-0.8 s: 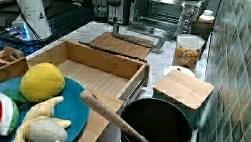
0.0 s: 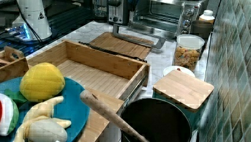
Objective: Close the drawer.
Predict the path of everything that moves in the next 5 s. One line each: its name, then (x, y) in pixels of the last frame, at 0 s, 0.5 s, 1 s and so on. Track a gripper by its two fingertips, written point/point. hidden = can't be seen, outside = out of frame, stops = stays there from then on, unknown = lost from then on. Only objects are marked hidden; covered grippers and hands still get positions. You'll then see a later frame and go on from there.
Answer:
wooden drawer with black handle: (92, 72) (92, 72) (92, 72) (92, 72) (91, 72) (88, 74) (78, 82) (66, 92) (54, 102) (49, 107) (49, 107)
black robot gripper: outside outside (124, 33)/(126, 34) (121, 42)/(123, 43) (116, 49)/(119, 50) (111, 55)/(114, 56) (102, 61)/(105, 62) (92, 70)/(95, 70) (81, 79)/(84, 80) (76, 83)/(79, 84) (76, 83)/(79, 84)

